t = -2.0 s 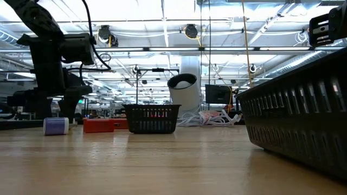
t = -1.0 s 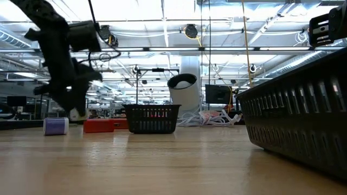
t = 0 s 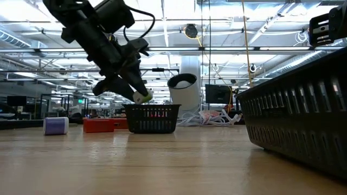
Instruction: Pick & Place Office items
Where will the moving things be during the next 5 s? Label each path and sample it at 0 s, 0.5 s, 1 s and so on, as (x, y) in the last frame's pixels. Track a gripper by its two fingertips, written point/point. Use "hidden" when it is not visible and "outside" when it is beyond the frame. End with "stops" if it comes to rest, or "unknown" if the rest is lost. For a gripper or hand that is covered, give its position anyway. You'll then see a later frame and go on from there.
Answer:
red rectangular box: (119, 123) (119, 123) (119, 123) (119, 123) (119, 123) (119, 123) (119, 123) (120, 123) (119, 107) (132, 73) (142, 78)
robot's left gripper: (141, 100)/(147, 95) (138, 104)/(147, 96) (140, 95)/(149, 85) (114, 91)/(120, 90) (115, 99)/(120, 98) (123, 113)/(124, 118) (119, 128)/(119, 132) (119, 128)/(121, 131) (118, 110)/(120, 113) (127, 78)/(130, 75) (148, 67)/(150, 60)

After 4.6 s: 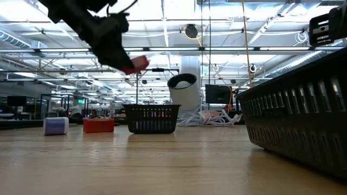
red rectangular box: (135, 65) (144, 81) (153, 97) (154, 109) (154, 113) stops
robot's left gripper: (132, 72)/(134, 68) (148, 76)/(151, 70) (146, 104)/(150, 102) (147, 109)/(151, 108) (144, 77)/(147, 70) (98, 91)/(101, 87) (85, 125)/(89, 128) (100, 126)/(102, 128) stops

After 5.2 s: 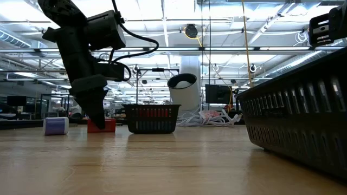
red wall charger: (101, 126) (101, 126) (104, 125) (112, 99) (122, 75) hidden hidden hidden hidden (127, 15) (123, 18)
robot's left gripper: (101, 124)/(104, 128) (102, 123)/(106, 127) (105, 123)/(106, 126) (114, 99)/(115, 101) (121, 72)/(124, 71) (130, 64)/(132, 60) (151, 2)/outside outside outside (136, 5)/(136, 9) (119, 9)/(122, 21)

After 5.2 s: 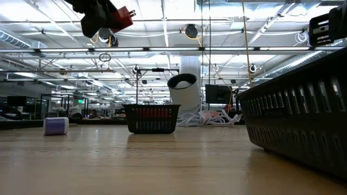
red wall charger: (120, 20) (140, 51) (150, 92) (153, 101) (153, 105) (152, 109) stops
robot's left gripper: (118, 12)/(122, 24) (140, 50)/(142, 51) (149, 89)/(151, 91) (153, 98)/(156, 100) (148, 104)/(152, 104) (147, 103)/(152, 103) (123, 77)/(126, 69) (63, 94)/(67, 90) (48, 114)/(55, 116) (47, 125)/(52, 131) (56, 133)/(59, 137)

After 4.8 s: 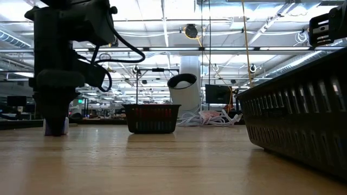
purple and white charger: (56, 126) (57, 122) (131, 67) (165, 88) hidden hidden hidden hidden hidden hidden hidden
robot's left gripper: (57, 132)/(61, 137) (58, 130)/(58, 132) (143, 55)/(145, 52) (168, 92)/(171, 92) (166, 108)/(170, 109) (161, 86)/(165, 85) (116, 46)/(115, 42) (96, 30)/(90, 20) (80, 18)/(74, 9) (87, 37)/(79, 28) (87, 52)/(79, 44)

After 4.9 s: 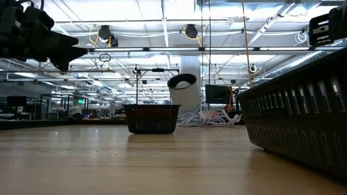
robot's right gripper: outside outside outside/(337, 22) (313, 34)/(290, 45) (338, 25)/(304, 37) stops

